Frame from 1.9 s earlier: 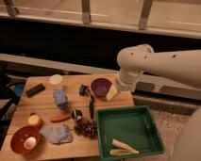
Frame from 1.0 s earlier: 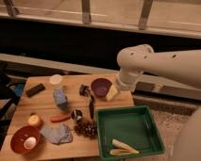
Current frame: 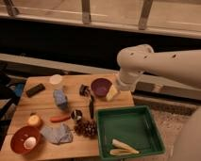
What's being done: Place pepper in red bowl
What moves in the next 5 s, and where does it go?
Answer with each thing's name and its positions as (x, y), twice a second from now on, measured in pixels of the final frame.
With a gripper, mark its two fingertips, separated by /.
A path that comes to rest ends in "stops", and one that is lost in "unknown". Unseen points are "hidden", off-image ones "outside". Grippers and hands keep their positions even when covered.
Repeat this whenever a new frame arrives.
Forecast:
robot's right gripper: (110, 100)/(131, 91) (109, 100)/(129, 90) (86, 106)/(101, 88) (69, 114)/(82, 92) (66, 114)/(79, 93) (57, 118)/(69, 98) (54, 119)/(67, 102) (52, 120)/(65, 103) (52, 122)/(65, 105) (55, 122)/(67, 106) (56, 122)/(68, 107)

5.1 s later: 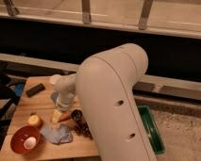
red chili pepper: (60, 119) (60, 119) (60, 119) (60, 120) (59, 120) (54, 114) (44, 112) (38, 117) (33, 125) (28, 133) (24, 136)
robot's right gripper: (56, 122)/(68, 107) (52, 125)/(65, 110) (53, 124)/(62, 113) (57, 120)/(58, 118) (57, 120)/(58, 119) (52, 114)/(53, 113) (40, 110)/(40, 109) (34, 119)/(35, 117) (32, 122)/(32, 120) (23, 138)/(24, 135) (16, 149)/(22, 133)

